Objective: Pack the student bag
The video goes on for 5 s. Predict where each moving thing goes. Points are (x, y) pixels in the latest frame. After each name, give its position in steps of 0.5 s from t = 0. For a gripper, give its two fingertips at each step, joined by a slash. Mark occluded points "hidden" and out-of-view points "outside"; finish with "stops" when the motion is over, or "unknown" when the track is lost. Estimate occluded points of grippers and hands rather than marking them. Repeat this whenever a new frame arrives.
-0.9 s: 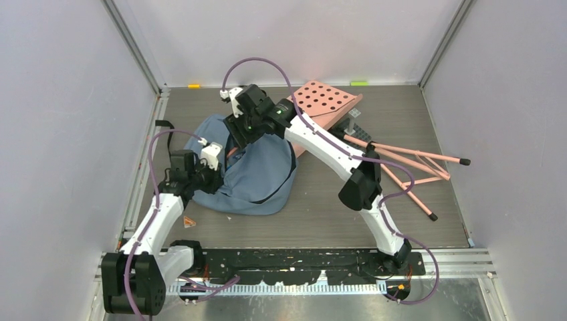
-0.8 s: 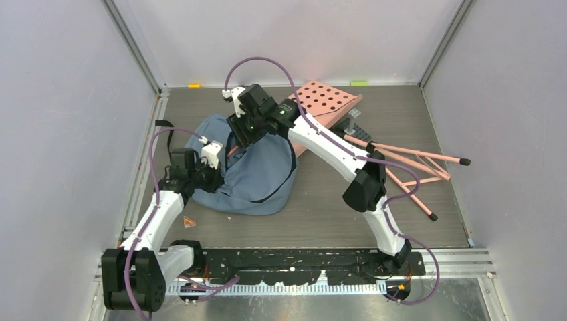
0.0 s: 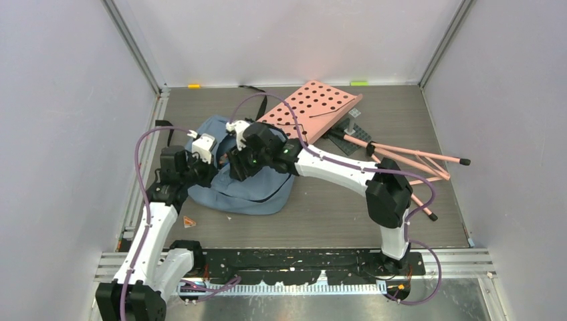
robot's left gripper: (217, 170)/(217, 170) (215, 169)/(216, 169) (214, 170)/(215, 171) (216, 167)/(216, 167) (218, 160)/(219, 161) (221, 154)/(221, 154) (223, 140)/(224, 140) (231, 127)/(232, 127) (236, 126)/(237, 127) (211, 106)/(235, 115) (195, 119)/(222, 120)
robot's right gripper: (231, 177)/(240, 169) (219, 182)/(228, 175) (224, 181)/(224, 181) (226, 185)/(226, 185) (226, 185)/(226, 185) (227, 184)/(227, 184) (230, 189)/(230, 189) (232, 190)/(232, 190) (236, 186)/(236, 186) (234, 203)/(243, 188) (271, 139)/(292, 129)

